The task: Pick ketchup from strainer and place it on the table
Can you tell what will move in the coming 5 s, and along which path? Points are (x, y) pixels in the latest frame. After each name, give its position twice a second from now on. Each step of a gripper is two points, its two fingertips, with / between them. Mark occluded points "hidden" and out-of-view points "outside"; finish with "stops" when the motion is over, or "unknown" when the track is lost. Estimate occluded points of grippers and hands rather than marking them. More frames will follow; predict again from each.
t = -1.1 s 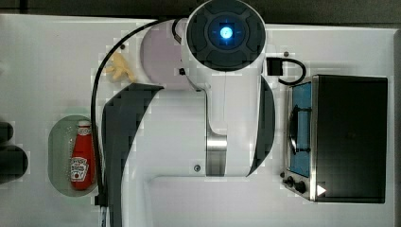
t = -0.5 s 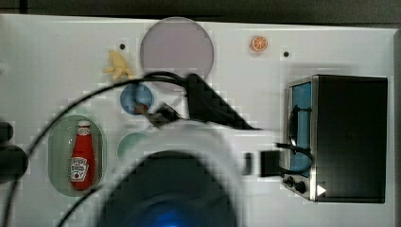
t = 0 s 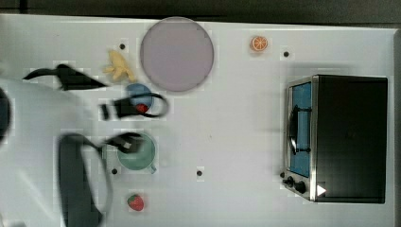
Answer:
red ketchup bottle: hidden (82, 158) (82, 158) (82, 158) (82, 158) (78, 159) (64, 164) (34, 171) (83, 137) (136, 114) (190, 112)
gripper: (131, 137)/(93, 117) (70, 154)/(33, 148) (58, 156)/(23, 157) (84, 158)/(55, 159) (96, 156)/(69, 155) (88, 153)/(70, 152) (71, 165)/(52, 162) (39, 168)/(16, 165) (70, 130)/(46, 125) (152, 108)/(129, 100) (210, 103)/(186, 98)

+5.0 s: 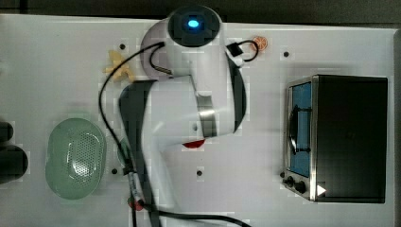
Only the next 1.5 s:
red ketchup bottle: (194, 112) hidden hidden (202, 135)
gripper: (212, 104)/(189, 98) (221, 121)/(201, 116) (219, 135)/(197, 129) (231, 119)/(202, 111)

